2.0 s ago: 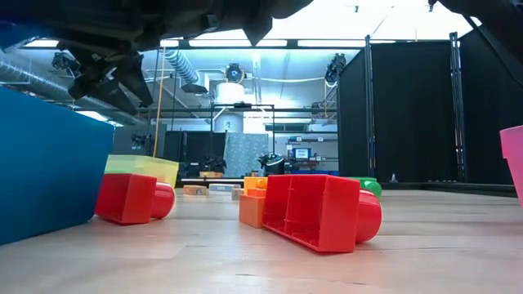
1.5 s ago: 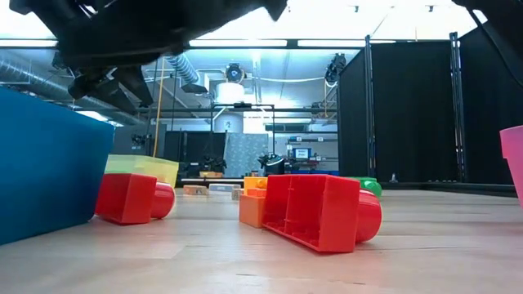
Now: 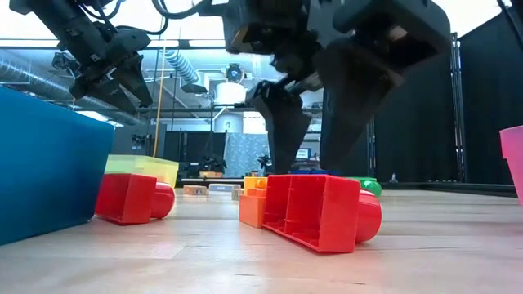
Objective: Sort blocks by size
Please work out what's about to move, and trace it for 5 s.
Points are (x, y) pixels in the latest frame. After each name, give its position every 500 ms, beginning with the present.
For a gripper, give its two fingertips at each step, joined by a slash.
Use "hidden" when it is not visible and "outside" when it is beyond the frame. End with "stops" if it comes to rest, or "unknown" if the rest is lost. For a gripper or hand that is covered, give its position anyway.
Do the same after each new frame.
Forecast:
orange toy brick: (258, 208) (258, 208) (177, 134) (95, 61) (23, 4) hidden hidden hidden hidden hidden hidden
large long red toy brick: (320, 212) (311, 212) (311, 212) (311, 212) (311, 212) (311, 212) (311, 212) (311, 212) (311, 212) (328, 212) (369, 210)
robot's right gripper: (327, 166)/(278, 175) (307, 221)/(276, 214) (283, 203)/(268, 197) (115, 25)/(119, 40) outside outside (239, 69)/(247, 102) (261, 73)/(294, 107) (257, 113)/(311, 160) (290, 207)/(329, 226) (332, 235)/(333, 236)

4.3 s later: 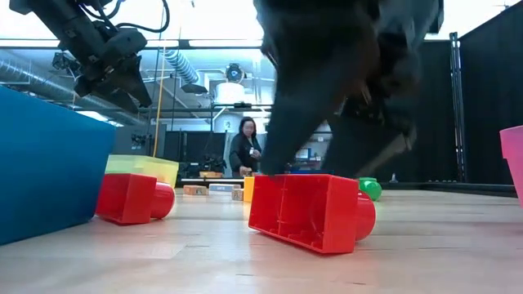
large long red toy brick: (311, 212) (353, 211) (394, 209) (425, 207) (408, 206) (366, 194) (349, 174) hidden hidden hidden hidden
robot's left gripper: (137, 113)/(150, 106) (137, 113)/(150, 106) (139, 112)/(150, 105) (139, 112)/(150, 105) (140, 111)/(152, 104) (140, 111)/(152, 104) (140, 111)/(152, 104) (143, 109)/(155, 101) (150, 102)/(162, 91) (150, 100)/(159, 89) (146, 103)/(156, 92)
robot's right gripper: (259, 166)/(310, 201) (318, 228)/(333, 234) (294, 174)/(299, 180) (408, 47)/(364, 112) (445, 227)/(385, 220) (370, 219)/(365, 215) (276, 112)/(279, 113) (199, 78)/(199, 78) (201, 89)/(203, 90) (169, 99)/(167, 101) (164, 175)/(145, 159)

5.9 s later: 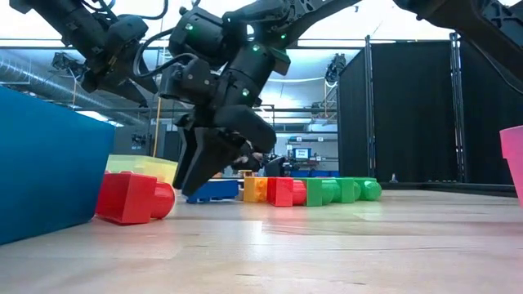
blue toy brick: (211, 190) (127, 86) (60, 51) (8, 57) hidden hidden hidden hidden hidden hidden hidden
small red toy brick: (116, 187) (116, 187) (116, 187) (116, 187) (116, 187) (116, 187) (116, 187) (124, 180) (153, 150) (139, 140) (127, 134)
robot's left gripper: (145, 103)/(157, 93) (145, 103)/(157, 93) (141, 104)/(143, 90) (138, 107)/(142, 96) (117, 119)/(123, 111) (109, 148)/(115, 144) (108, 177)/(116, 182) (108, 199)/(110, 203) (159, 149)/(162, 148) (156, 118)/(162, 120) (120, 136)/(132, 139)
robot's right gripper: (181, 193)/(174, 189) (117, 90)/(117, 91) outside outside outside outside/(212, 9) (263, 4)/(255, 29) (263, 6)/(256, 30) outside/(278, 13) outside outside

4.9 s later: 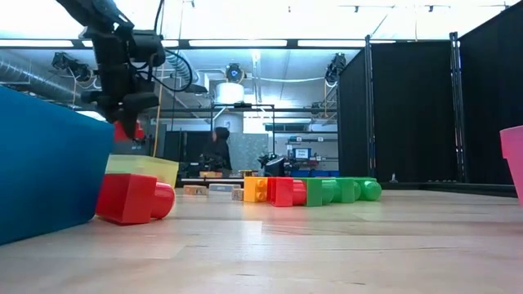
robot's left gripper: (121, 136)/(130, 138) (121, 139)/(141, 139) (141, 139)/(160, 131) (185, 116)/(199, 91) (220, 79)/(227, 45) (240, 41)/(239, 0) (221, 87)/(232, 59) (196, 124)/(218, 116) (173, 155)/(198, 163) (184, 172)/(221, 174) (174, 182)/(211, 185)

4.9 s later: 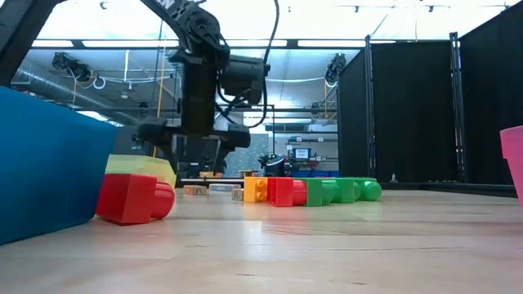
orange wooden block: (195, 190) (202, 190) (268, 137) (348, 71) (396, 32) hidden hidden hidden hidden hidden hidden
robot's left gripper: (176, 174)/(213, 176) (187, 198)/(210, 199) (208, 188)/(217, 189) (333, 92)/(340, 87) (431, 17)/(443, 2) outside outside (396, 19)/outside (270, 110)/(287, 109) (271, 126)/(278, 125) (239, 165)/(235, 162)
robot's right gripper: outside outside outside outside outside outside/(424, 1) outside/(426, 1) outside/(429, 4) (442, 2)/(440, 14) stops

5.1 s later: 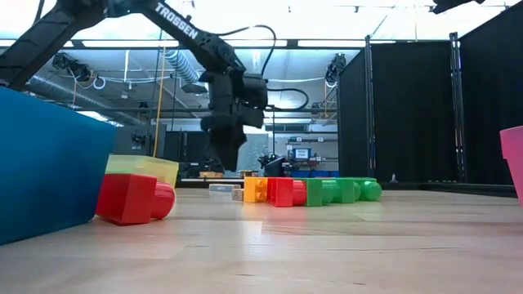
robot's left gripper: (233, 171)/(228, 170) (232, 175)/(227, 176) (225, 182)/(221, 183) (250, 110)/(251, 105) outside outside outside outside outside outside outside
robot's right gripper: (438, 5)/(437, 15) (434, 5)/(435, 14) (430, 6)/(433, 14) outside (280, 14)/(285, 23) (239, 13)/(245, 28) outside outside outside outside outside

